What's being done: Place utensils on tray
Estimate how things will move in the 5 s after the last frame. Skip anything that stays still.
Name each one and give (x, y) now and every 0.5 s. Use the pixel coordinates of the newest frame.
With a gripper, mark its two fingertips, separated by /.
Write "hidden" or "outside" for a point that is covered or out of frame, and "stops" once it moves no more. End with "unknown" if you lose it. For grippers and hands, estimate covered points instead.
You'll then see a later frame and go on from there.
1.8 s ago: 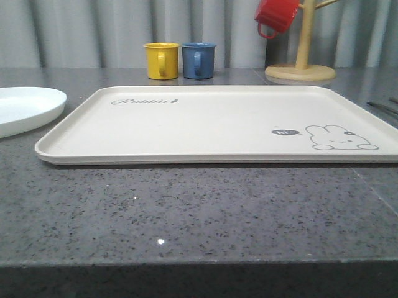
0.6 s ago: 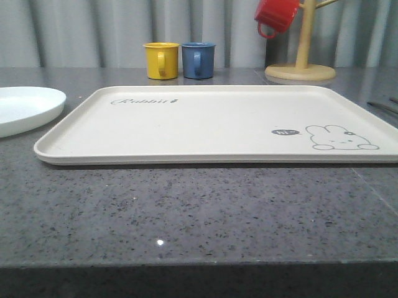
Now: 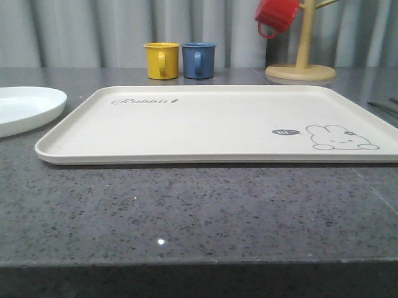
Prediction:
white round plate: (0, 112) (0, 112) (0, 112) (0, 112) (4, 111) (8, 110) (72, 70) (122, 87) (154, 118) stops
robot's left gripper: outside outside outside outside outside outside (3, 40)/(4, 39) (112, 70)/(113, 70) (108, 96)/(114, 95) (85, 46)/(111, 44) outside

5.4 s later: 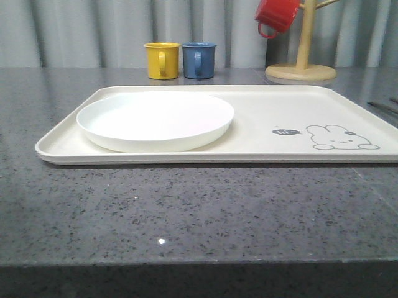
metal fork: (392, 111) (392, 111) (392, 111) (392, 111) (392, 111) (392, 111) (391, 104) (361, 82) (299, 80) (269, 120) (267, 121)
robot's right gripper: outside outside outside outside outside outside outside (380, 56)/(385, 55) (298, 81)/(303, 81) (267, 109)/(275, 111) (290, 86)/(324, 87)

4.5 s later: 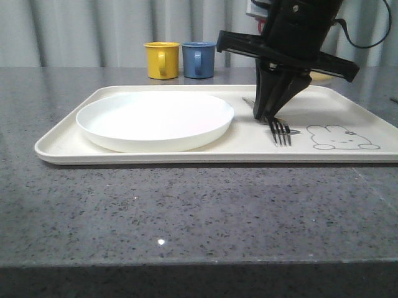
pair of metal chopsticks: (396, 101) (396, 101) (396, 101) (396, 101) (395, 101) (392, 102) (336, 111) (314, 122) (312, 125) stops
robot's right gripper: (266, 110)/(275, 112) (294, 82)/(329, 82) outside outside outside outside (337, 100)/(347, 103) (311, 110)/(338, 118) (395, 53)/outside outside outside

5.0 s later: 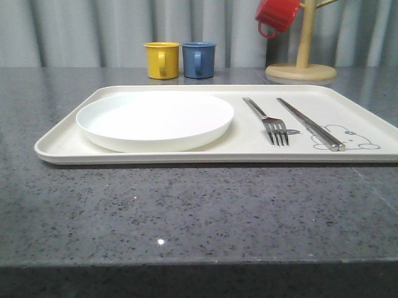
robot's right gripper: outside outside outside (345, 90)/(350, 92) (342, 103)/(363, 108) (321, 54)/(345, 59) outside outside outside outside outside

